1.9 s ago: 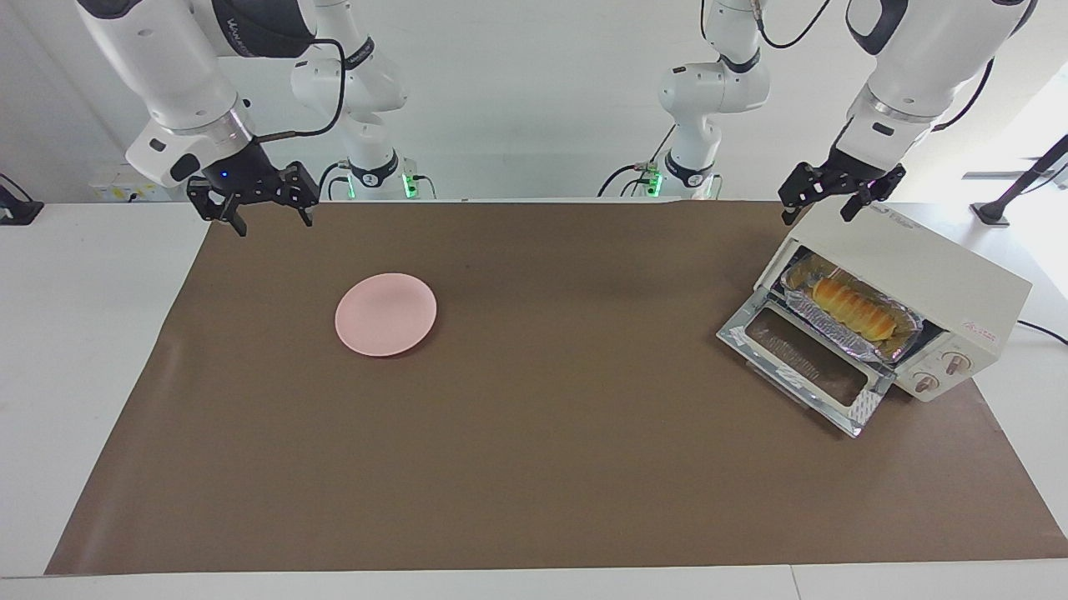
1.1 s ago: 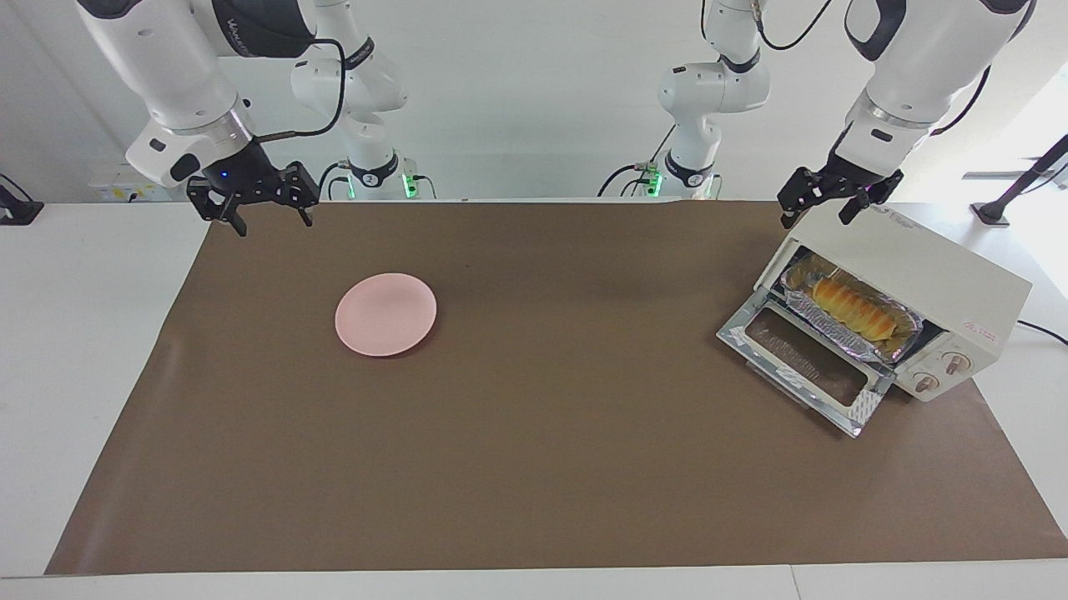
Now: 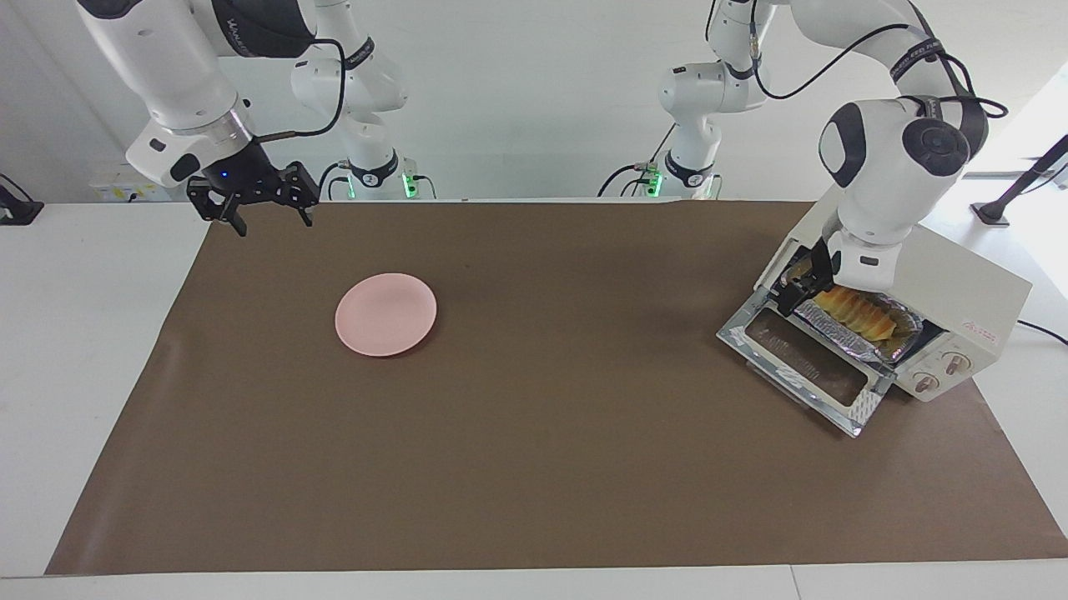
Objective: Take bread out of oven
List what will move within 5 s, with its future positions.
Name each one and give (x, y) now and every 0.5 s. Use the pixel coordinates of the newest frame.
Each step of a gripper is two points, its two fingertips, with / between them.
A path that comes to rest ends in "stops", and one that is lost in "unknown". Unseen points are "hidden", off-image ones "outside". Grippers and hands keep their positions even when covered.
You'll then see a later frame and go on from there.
foil tray: (851, 308) (851, 308) (851, 308) (851, 308) (853, 312) (845, 316) (810, 330) (716, 354) (594, 365) (556, 374) (542, 383)
yellow bread loaf: (854, 308) (854, 308) (854, 308) (854, 308) (856, 313) (849, 320) (815, 335) (722, 357) (598, 373) (560, 382) (547, 390)
robot's left gripper: (788, 319)/(825, 294) (795, 331)/(833, 304) (804, 333)/(841, 305) (808, 334)/(837, 312) (818, 325)/(820, 323) (816, 329)/(817, 328) (738, 344)/(739, 343) (630, 368)/(631, 367) (538, 372)/(539, 372) (518, 371)/(519, 371) (502, 376)/(530, 373)

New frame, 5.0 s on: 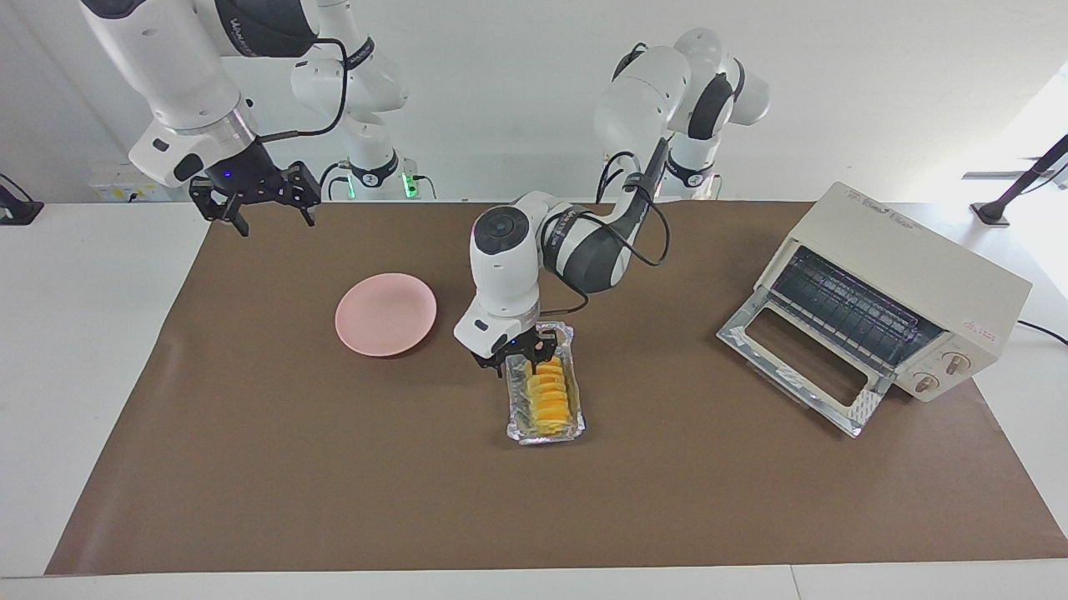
foil tray: (542, 383) (542, 383) (542, 383) (542, 383) (542, 383) (542, 383) (542, 383) (542, 383) (538, 385) (533, 385) (445, 401)
yellow bread loaf: (547, 390) (547, 390) (547, 390) (547, 390) (547, 390) (547, 390) (547, 390) (547, 390) (543, 392) (538, 392) (453, 409)
robot's left gripper: (503, 376)/(529, 373) (513, 374)/(565, 366) (679, 326)/(736, 316) (832, 247)/(886, 239) (811, 235)/(862, 227) (813, 226)/(865, 218) (806, 227)/(858, 221) stops
robot's right gripper: (248, 231)/(309, 222) (255, 234)/(316, 224) (320, 255)/(378, 247) (415, 309)/(467, 305) (469, 336)/(517, 338) (470, 374)/(518, 377) (473, 384)/(522, 383) (474, 388)/(520, 387) (492, 396)/(507, 396) (496, 394)/(497, 394) (414, 411)/(415, 411)

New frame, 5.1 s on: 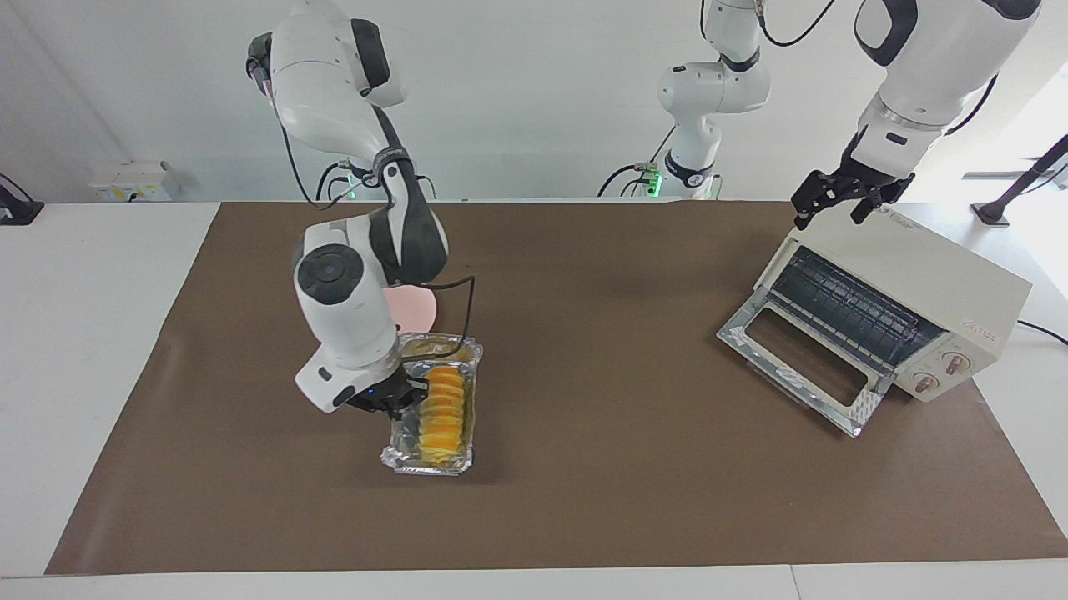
foil tray: (434, 403) (373, 419) (360, 437) stops
yellow bread loaf: (442, 412) (384, 424) (372, 442) (372, 442) (372, 442) (372, 442) (372, 442) (372, 442) (363, 421) (351, 356) (365, 310)
robot's right gripper: (402, 415)/(403, 415) (330, 436)/(331, 436) (322, 449)/(333, 447) (302, 440)/(353, 431) (339, 445)/(385, 436) (343, 452)/(389, 443) (348, 456)/(392, 447) (363, 456)/(375, 454) (353, 437)/(359, 436) (344, 373)/(350, 372) (357, 319)/(363, 319)

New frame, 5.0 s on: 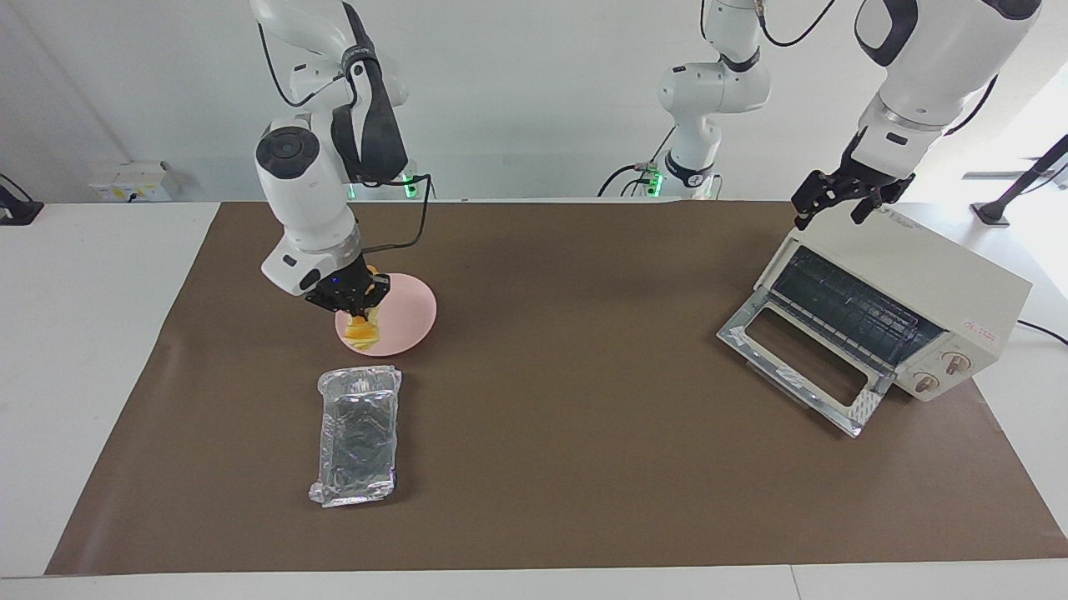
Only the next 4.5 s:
yellow bread loaf: (364, 310) (395, 305) (393, 311) stops
robot's right gripper: (357, 320)/(362, 319) (393, 311)/(398, 310) (393, 322)/(397, 321) (373, 322)/(403, 319) (334, 311)/(384, 303) (285, 287)/(342, 277) (254, 239)/(315, 228) (243, 237)/(304, 227) (238, 224)/(299, 213) (236, 228)/(297, 217)

